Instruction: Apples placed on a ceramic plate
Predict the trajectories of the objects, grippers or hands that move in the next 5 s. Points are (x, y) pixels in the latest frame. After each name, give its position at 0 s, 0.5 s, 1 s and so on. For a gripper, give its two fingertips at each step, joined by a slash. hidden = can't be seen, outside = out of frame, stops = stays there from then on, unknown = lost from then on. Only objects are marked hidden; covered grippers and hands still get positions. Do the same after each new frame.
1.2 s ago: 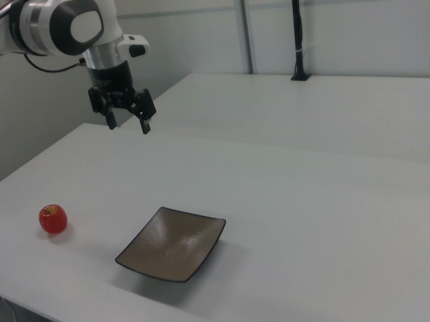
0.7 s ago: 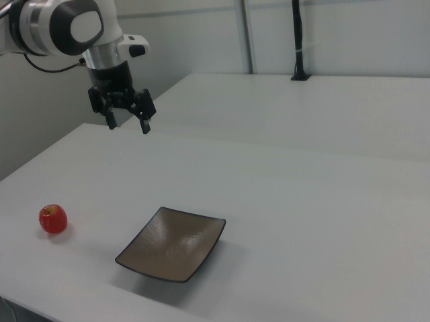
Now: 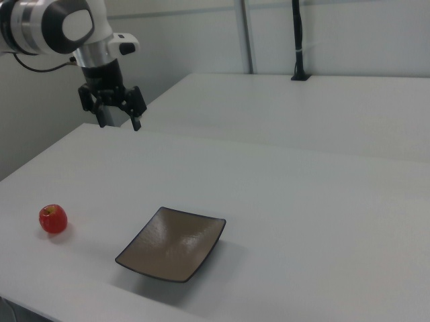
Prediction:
red apple: (53, 219) (53, 219) (53, 219) (53, 219) (52, 220) (51, 220) (51, 220) (53, 218) (53, 185) (52, 151) (71, 144)
gripper: (138, 130)/(107, 127) (94, 122)/(63, 121) (57, 142)/(27, 140) (57, 178)/(29, 177) (60, 204)/(31, 205) (67, 217)/(39, 220) (63, 224)/(37, 227) (66, 222)/(44, 226) (66, 195)/(44, 197) (61, 150)/(38, 150) (81, 137)/(58, 136)

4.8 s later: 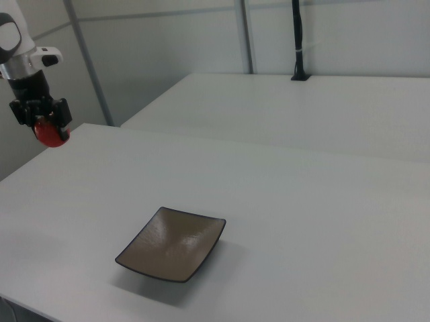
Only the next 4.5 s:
red apple: (52, 131) (97, 161) (143, 190) (164, 209) (168, 222) (173, 235) (175, 241) stops
gripper: (66, 140)/(43, 139) (120, 141)/(96, 141) (166, 185)/(141, 184) (185, 238)/(161, 236) (188, 248)/(164, 247) (193, 241)/(162, 238) (186, 184)/(158, 181) (166, 132)/(138, 128) (165, 127)/(136, 121) (167, 126)/(136, 120)

